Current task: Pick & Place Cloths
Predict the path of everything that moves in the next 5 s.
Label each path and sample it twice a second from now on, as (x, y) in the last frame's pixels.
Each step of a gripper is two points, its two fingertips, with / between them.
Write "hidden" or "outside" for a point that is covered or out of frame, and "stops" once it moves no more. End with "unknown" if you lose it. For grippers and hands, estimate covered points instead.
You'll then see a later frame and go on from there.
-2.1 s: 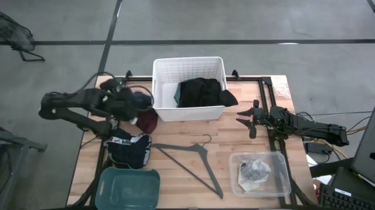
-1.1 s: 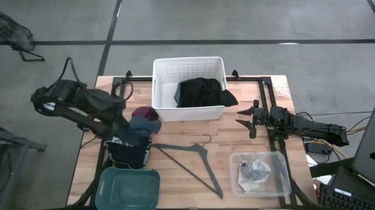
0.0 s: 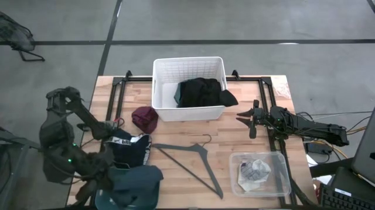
navy underwear with white lettering: (129, 149) (129, 149) (129, 149) (129, 149) (129, 149) (129, 149) (129, 149) (129, 149) (131, 150) (137, 152) (142, 154)
left gripper: (115, 187)/(113, 189) (119, 187)/(117, 189) (125, 183)/(124, 185) (129, 186)/(126, 188) (133, 186)/(127, 189) (135, 181)/(124, 187) (136, 171)/(125, 178) (136, 158)/(125, 165) (135, 154)/(125, 161) (135, 154)/(128, 159) (135, 154)/(131, 157)

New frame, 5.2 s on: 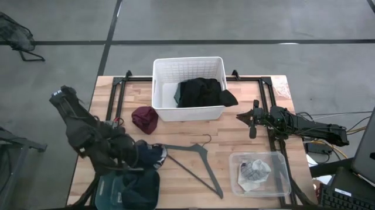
navy underwear with white lettering: (144, 155) (140, 169) (137, 182) (139, 185) stops
left gripper: (135, 155)/(132, 156) (127, 167)/(125, 169) (122, 178)/(120, 180) (126, 184)/(124, 186) (129, 189)/(126, 191) (131, 189)/(125, 193) (133, 188)/(121, 195) (133, 187)/(122, 195) (134, 183)/(123, 192) (136, 174)/(127, 182) (138, 164)/(130, 173)

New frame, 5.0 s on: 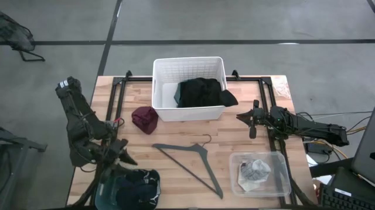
left gripper: (138, 164)/(130, 173) (143, 148)/(142, 157) (145, 140)/(146, 149) (146, 138)/(148, 146) (146, 138)/(148, 145) (146, 138)/(148, 145) (146, 138)/(148, 146) (144, 130)/(143, 139) (144, 123)/(143, 132) (146, 118)/(144, 127) (144, 121)/(143, 126)

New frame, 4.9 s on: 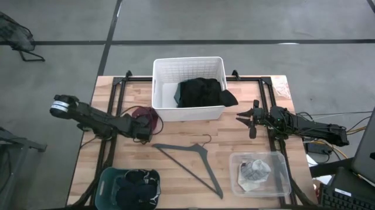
maroon cloth: (145, 120) (146, 122) (146, 125) (140, 134) (140, 156) (140, 180) (141, 188) (144, 187) (146, 187) stops
left gripper: (144, 121)/(143, 126) (143, 122)/(142, 126) (141, 123)/(141, 125) (132, 130)/(131, 132) (126, 154)/(124, 156) (127, 181)/(124, 182) (130, 188)/(126, 191) (133, 186)/(128, 191) (136, 184)/(130, 191) (136, 182)/(128, 190) (132, 180)/(124, 187)

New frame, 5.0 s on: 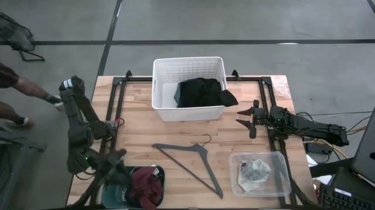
left gripper: (132, 180)/(124, 187) (138, 150)/(136, 158) (139, 129)/(140, 137) (134, 122)/(134, 131) (133, 123)/(133, 132) (138, 129)/(138, 137) stops

